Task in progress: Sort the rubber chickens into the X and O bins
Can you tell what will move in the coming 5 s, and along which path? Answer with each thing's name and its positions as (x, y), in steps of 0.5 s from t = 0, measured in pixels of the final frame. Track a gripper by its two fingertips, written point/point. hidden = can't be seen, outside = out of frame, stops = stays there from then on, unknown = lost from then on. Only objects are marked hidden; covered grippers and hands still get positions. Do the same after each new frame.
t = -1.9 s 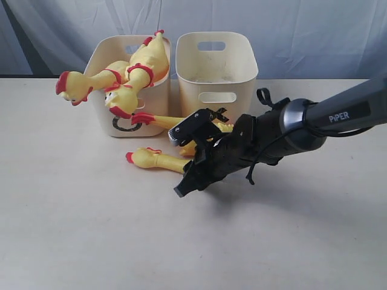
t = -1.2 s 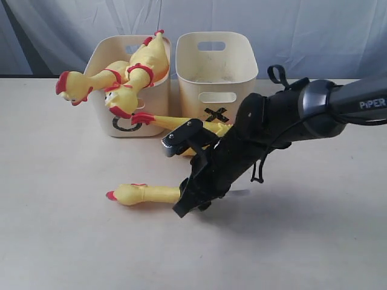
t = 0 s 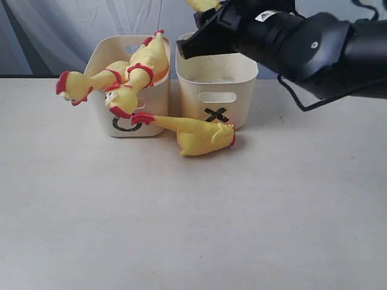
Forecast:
rubber chicken head and neck piece: (219, 14) (223, 17) (223, 19) (219, 23) (215, 28) (213, 43) (214, 87) (213, 89) (213, 89) (213, 89) hidden
robot's right gripper: (197, 20)/(222, 8) (223, 31)/(247, 23) (213, 33)/(233, 29) (215, 51)/(235, 48) (218, 49)/(237, 46) (217, 47)/(242, 44) (216, 38)/(243, 35) (194, 32)/(221, 23) (177, 91)/(195, 71) (165, 122)/(173, 95) (167, 132)/(176, 107)

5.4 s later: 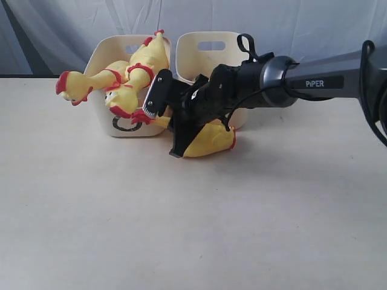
headless rubber chicken body: (197, 135) (207, 139) (216, 144) (226, 149) (209, 123) (193, 83) (198, 49) (211, 42) (210, 45) (206, 42) (221, 34)
robot's right gripper: (171, 130)/(175, 120) (176, 145)/(178, 135) (190, 160)/(191, 151) (195, 134)/(199, 126) (194, 98)/(200, 95) (184, 49)/(190, 49) (199, 4)/(207, 5) (210, 14)/(218, 13) (211, 16)/(219, 14) (203, 7)/(210, 5) outside

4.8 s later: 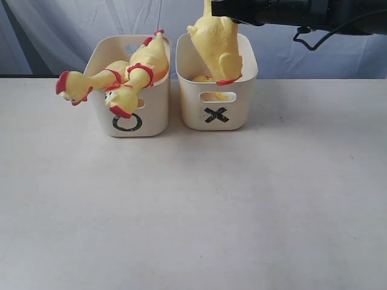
rubber chicken head and neck piece: (213, 89) (213, 89) (213, 89) (213, 89) (214, 91) (216, 95) stops
headless rubber chicken body: (217, 36) (226, 30) (231, 31) (219, 54) (212, 62) (210, 70) (207, 84) stops
robot's right gripper: (216, 2)/(224, 1) outside outside (216, 29)/(223, 27) (206, 34)/(212, 33) (215, 47)/(221, 47) (201, 45)/(227, 46) (205, 11)/(222, 11) (215, 22)/(215, 22) (234, 37)/(234, 37) (301, 63)/(301, 63)

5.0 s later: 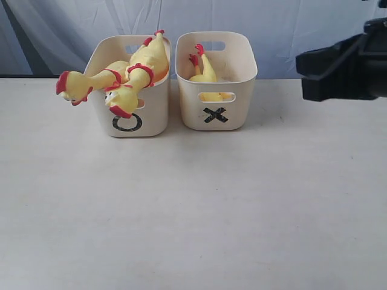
robot's right gripper: (301, 63)/(301, 63) (360, 88)/(360, 88) outside outside outside outside outside outside outside outside outside

